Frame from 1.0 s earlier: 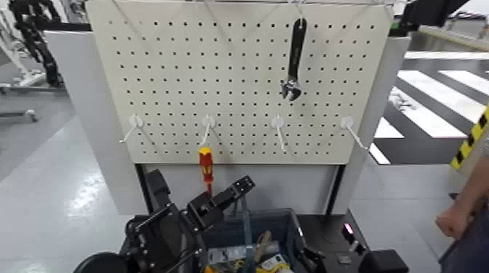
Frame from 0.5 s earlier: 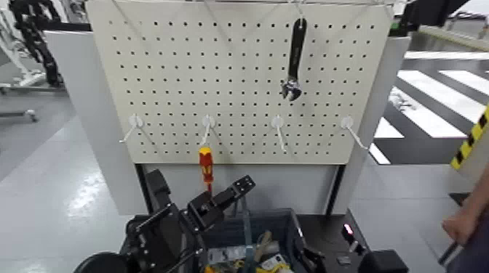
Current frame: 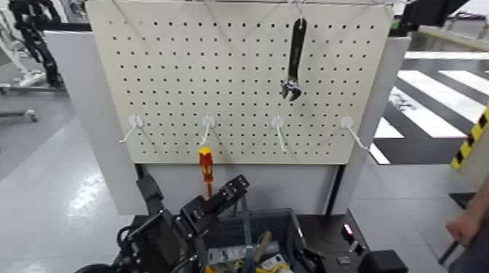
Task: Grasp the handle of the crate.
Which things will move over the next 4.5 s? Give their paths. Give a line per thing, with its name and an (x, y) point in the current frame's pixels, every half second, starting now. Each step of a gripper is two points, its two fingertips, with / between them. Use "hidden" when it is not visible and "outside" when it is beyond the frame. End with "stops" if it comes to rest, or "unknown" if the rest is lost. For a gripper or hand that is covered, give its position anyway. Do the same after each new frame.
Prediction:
robot's left gripper: (242, 189)/(243, 182) (220, 215)/(220, 201) (211, 228)/(211, 211) (215, 233)/(213, 215) (229, 229)/(225, 211) (238, 221)/(234, 203) (249, 215)/(247, 203) (252, 212)/(252, 210) (261, 216)/(261, 215) (262, 223)/(262, 221)

